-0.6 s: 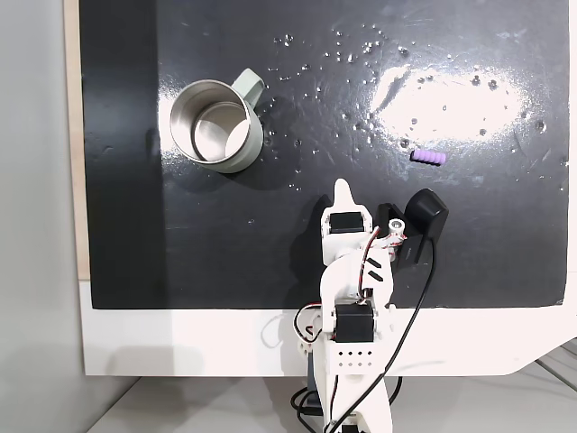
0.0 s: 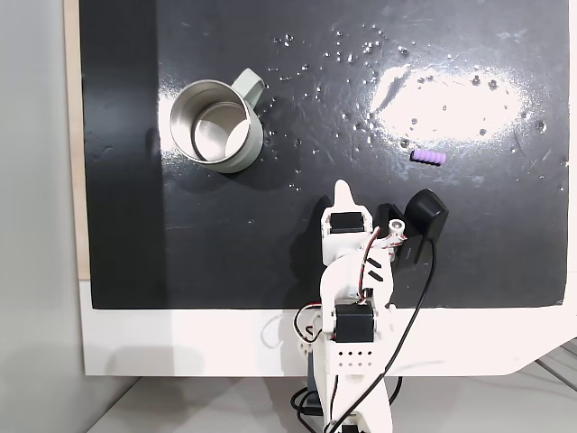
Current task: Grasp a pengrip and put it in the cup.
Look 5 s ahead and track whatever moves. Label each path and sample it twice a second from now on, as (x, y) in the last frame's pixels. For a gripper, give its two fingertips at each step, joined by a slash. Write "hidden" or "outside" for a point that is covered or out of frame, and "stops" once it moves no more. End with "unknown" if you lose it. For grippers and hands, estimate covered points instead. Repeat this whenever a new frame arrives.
purple pen grip: (428, 157) hidden hidden hidden (428, 157) hidden (426, 169) (422, 179) hidden hidden hidden
gripper: (346, 189)/(346, 189) (366, 168)/(366, 167) (406, 121)/(406, 121) (427, 140)/(427, 140) (428, 155)/(445, 126) (416, 174)/(430, 147) (420, 184)/(426, 174) (420, 185)/(420, 184) (417, 146)/(418, 145) (333, 95)/(333, 94) (242, 111)/(241, 110)

